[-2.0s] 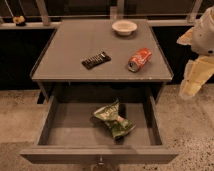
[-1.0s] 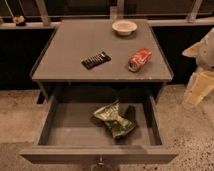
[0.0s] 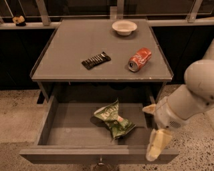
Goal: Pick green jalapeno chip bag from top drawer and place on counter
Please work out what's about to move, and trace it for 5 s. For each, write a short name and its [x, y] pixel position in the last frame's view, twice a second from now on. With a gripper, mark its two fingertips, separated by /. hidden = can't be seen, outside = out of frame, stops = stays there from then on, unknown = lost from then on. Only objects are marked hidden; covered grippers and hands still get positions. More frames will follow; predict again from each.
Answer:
green jalapeno chip bag: [115, 120] [115, 120] [114, 120] [114, 119] [113, 123] [111, 127] stops
robot gripper: [150, 159]/[143, 110] [129, 158]/[125, 114] [112, 146]/[114, 110] [106, 142]/[112, 107] [105, 153]/[111, 114] [103, 162]/[110, 120] [103, 159]/[110, 118] [103, 150]/[111, 112] [101, 151]/[111, 117] stops

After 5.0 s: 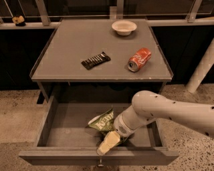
green jalapeno chip bag: [110, 127] [110, 127] [110, 127] [110, 128] [111, 128] [113, 129] [114, 130] [112, 124] [107, 112] [99, 90] [94, 69]
robot gripper: [100, 153]/[110, 118] [99, 150]/[109, 116] [98, 144]/[108, 112] [99, 138]/[108, 110] [100, 135]/[107, 114] [102, 130]/[106, 120] [103, 128]/[106, 123] [100, 123]/[103, 118] [93, 109]/[97, 104] [81, 88]/[85, 83] [74, 68]/[78, 64]

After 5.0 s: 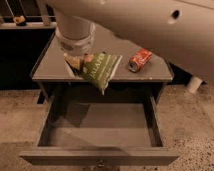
green jalapeno chip bag: [94, 69] [109, 75] [127, 75] [131, 65] [131, 61] [132, 56] [130, 50] [130, 50] [129, 50] [124, 53] [119, 57]
red Coca-Cola can: [140, 59] [140, 59] [140, 59] [140, 59] [141, 59] [144, 54] [147, 44] stops
robot gripper: [74, 68]/[78, 64] [90, 73]/[94, 69] [111, 73]/[115, 68] [115, 62]/[119, 57] [116, 58]/[119, 53] [117, 54]/[121, 49] [118, 47]/[121, 43] [118, 47]/[121, 42] [117, 47]/[121, 42] [115, 52]/[121, 38] [112, 57]/[121, 34]

